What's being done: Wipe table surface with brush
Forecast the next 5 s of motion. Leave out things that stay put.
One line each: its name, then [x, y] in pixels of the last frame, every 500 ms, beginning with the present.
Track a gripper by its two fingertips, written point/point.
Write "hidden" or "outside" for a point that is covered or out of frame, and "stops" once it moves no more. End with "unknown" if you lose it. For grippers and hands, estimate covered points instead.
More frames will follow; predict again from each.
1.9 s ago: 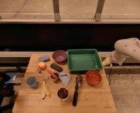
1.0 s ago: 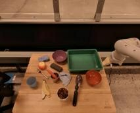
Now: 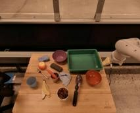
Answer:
robot's right gripper: [105, 64]/[120, 64] [103, 64]/[119, 64] [96, 64]/[111, 63] [85, 68]/[99, 65] [81, 70]/[94, 65] [79, 71]/[93, 67] [73, 77]/[86, 72] [70, 81]/[83, 76] [71, 84]/[84, 79] [72, 83]/[85, 80] [73, 81]/[86, 79]

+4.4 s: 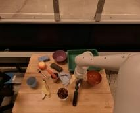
black-handled brush: [77, 90] [77, 90] [77, 90] [77, 90] [77, 90] [78, 90] [80, 92] [83, 95] [86, 98] [86, 99] [85, 100]
robot's right gripper: [72, 83]/[85, 80] [73, 81]/[86, 79] [73, 80]/[86, 78] [74, 81]/[87, 79] [76, 81]/[83, 80] [79, 80]/[80, 80] [79, 80]/[80, 80] [83, 83]/[83, 83] [86, 85]/[87, 85] [80, 81]/[81, 81] [77, 85]/[78, 85]

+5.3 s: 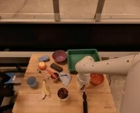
black-handled brush: [84, 100] [83, 98] [81, 97] [79, 95] [79, 93] [80, 91] [80, 91] [82, 93] [92, 95] [88, 91] [76, 87]
red bowl: [96, 78] [96, 78] [96, 78] [96, 78] [97, 78] [99, 77] stops
robot's right gripper: [82, 87]/[83, 87] [85, 82]/[86, 82] [76, 80]/[76, 80] [77, 83]/[78, 83] [88, 85]/[89, 85] [87, 81]/[88, 81] [77, 80]/[78, 79] [80, 83]/[81, 82] [90, 84]/[91, 84] [86, 80]/[87, 80] [74, 77]/[75, 77]

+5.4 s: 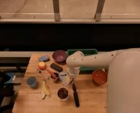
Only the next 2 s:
black-handled brush: [75, 91] [85, 99] [90, 96] [83, 91] [81, 93]
robot's right gripper: [72, 80]/[72, 80] [82, 86]/[83, 86] [88, 84]/[89, 84] [80, 79]/[81, 79] [77, 81]/[78, 81]

